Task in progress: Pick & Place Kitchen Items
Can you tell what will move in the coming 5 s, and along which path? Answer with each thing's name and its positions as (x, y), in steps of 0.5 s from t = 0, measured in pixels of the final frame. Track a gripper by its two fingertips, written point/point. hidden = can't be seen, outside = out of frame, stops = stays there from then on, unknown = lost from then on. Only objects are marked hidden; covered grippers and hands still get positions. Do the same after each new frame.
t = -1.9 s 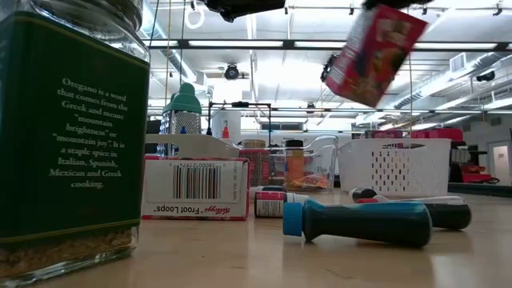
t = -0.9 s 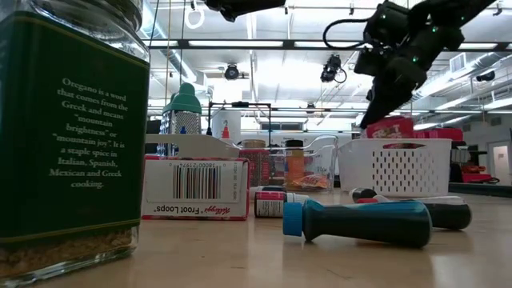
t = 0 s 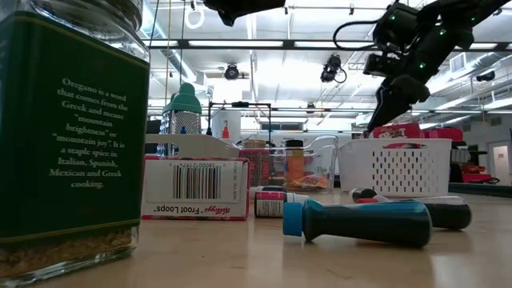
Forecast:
red Froot Loops box: (196, 188) (196, 188) (196, 188) (196, 188) (196, 188) (196, 188) (196, 188) (196, 188) (200, 185) (203, 182) (221, 154)
robot's left gripper: (284, 2)/outside (284, 2)/outside outside (277, 18)/(276, 4) (248, 63)/(250, 54) (259, 23)/(260, 17) (270, 65)/(271, 58) (228, 149)/(232, 142) (222, 180)/(222, 176) (227, 174)/(227, 174) (239, 109)/(239, 110)
robot's right gripper: (370, 130)/(368, 130) (352, 89)/(350, 92) (344, 37)/(339, 44) (334, 44)/(332, 49) (333, 33)/(331, 39) (334, 18)/(332, 24) (334, 25)/(331, 32) (334, 25)/(331, 32) (334, 22)/(332, 29) (334, 28)/(331, 35) (333, 28)/(325, 42)

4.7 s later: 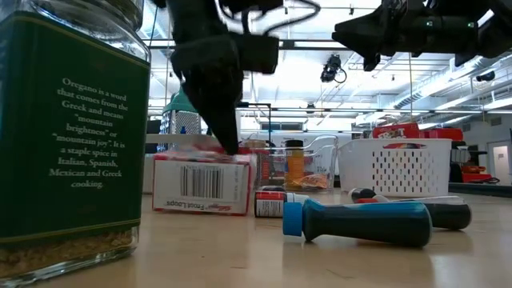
red Froot Loops box: (205, 181) (232, 136) (262, 108) (277, 103) (287, 102) (295, 102) (304, 102) (349, 93) (374, 99) (379, 117) (384, 134)
robot's left gripper: (231, 152)/(231, 152) (245, 97)/(245, 97) (266, 68)/(266, 68) (276, 63)/(276, 63) (284, 61)/(284, 62) (282, 69)/(283, 70) (281, 67)/(285, 69) (265, 35)/(271, 36) (210, 25)/(214, 25) (185, 50)/(189, 50) (187, 49)/(191, 49)
robot's right gripper: (334, 29)/(331, 36) (329, 31)/(319, 46) (297, 55)/(290, 67) (286, 54)/(282, 63) (286, 68)/(284, 72) (286, 76)/(286, 77) (297, 74)/(297, 74) (345, 52)/(345, 52) (377, 82)/(377, 82) (391, 119)/(390, 118) (385, 109)/(383, 103)

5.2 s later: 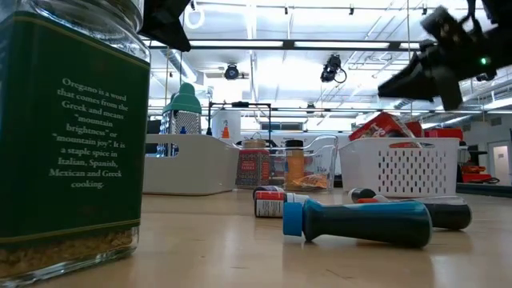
red Froot Loops box: (386, 142) (399, 144) (416, 151) (412, 152) stops
robot's left gripper: (187, 49)/(191, 49) (188, 48)/(192, 48) (193, 47)/(197, 46) (176, 66)/(175, 63) (60, 70)/(58, 67) outside outside outside outside outside outside
robot's right gripper: (377, 92)/(377, 87) (362, 35)/(358, 39) (363, 96)/(360, 95) (329, 61)/(329, 64) (327, 58)/(326, 59) (327, 58)/(324, 55) (318, 36)/(316, 34) (319, 26)/(314, 25) (317, 21)/(313, 19) stops

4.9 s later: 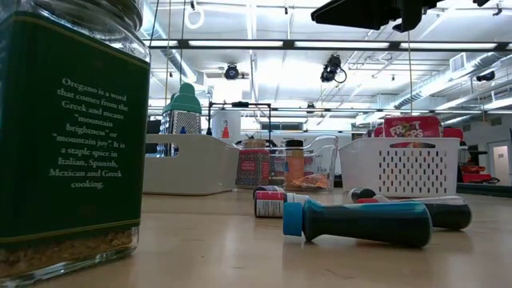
green Apple Jacks box: hidden hidden hidden hidden hidden hidden (237, 68) (237, 77) (281, 77) (331, 93) (345, 107)
robot's left gripper: outside outside outside (64, 69)/(64, 69) (153, 32)/(153, 32) (216, 28)/(216, 28) (234, 25)/(234, 25) stops
robot's right gripper: (316, 18)/(312, 16) (316, 18)/(312, 16) (316, 17)/(312, 15) (314, 12)/(311, 10) outside outside (243, 26)/(244, 32) (246, 46)/(246, 47) (279, 52)/(280, 52) (338, 63)/(339, 63) (345, 85)/(345, 85)

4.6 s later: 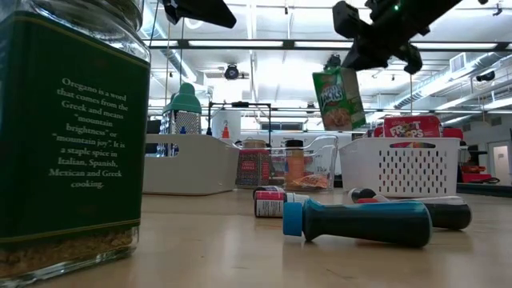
green Apple Jacks box: (338, 99) (347, 109) (346, 110) (346, 98) (354, 101) (359, 126) (369, 155) stops
robot's left gripper: (234, 24)/(235, 23) (234, 25)/(234, 23) (233, 25)/(234, 24) (232, 28)/(233, 26) (230, 35)/(231, 34) (234, 30)/(235, 28) (234, 30)/(234, 29) (225, 24)/(226, 22) outside outside outside
robot's right gripper: (340, 71)/(340, 71) (346, 81)/(346, 81) (343, 83)/(343, 83) (345, 69)/(346, 70) (353, 69)/(353, 69) (362, 98)/(364, 99) (359, 95)/(368, 100) (337, 66)/(339, 70) (314, 15)/(305, 20) (306, 12)/(295, 20) (305, 11)/(294, 18)

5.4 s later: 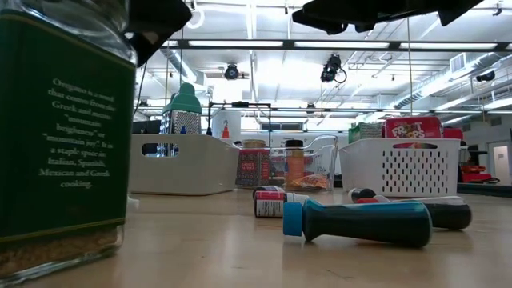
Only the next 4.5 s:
green-labelled oregano jar: (55, 128) (92, 131) (114, 132) (114, 132) (117, 133) (162, 124) (234, 107) (275, 118) (269, 154) (267, 163)
small dark-capped bottle: hidden hidden hidden hidden (79, 203) (101, 203) (110, 203) (104, 203) (107, 203) (109, 203)
robot's left gripper: (175, 22)/outside (234, 40)/(222, 13) (215, 10)/outside (162, 71)/(126, 12) (159, 109)/(124, 77) (164, 110)/(145, 88) (271, 52)/(286, 42) (270, 97)/(280, 95) (266, 144)/(276, 145) (261, 149)/(273, 151)
robot's right gripper: (305, 10)/(294, 17) (304, 7)/(293, 14) (304, 6)/(294, 14) (306, 3)/(294, 12) (306, 3)/(294, 11) (305, 2)/(294, 10) (316, 35)/(310, 40) (364, 54)/(361, 62) (367, 64)/(364, 70) (366, 62)/(363, 69)

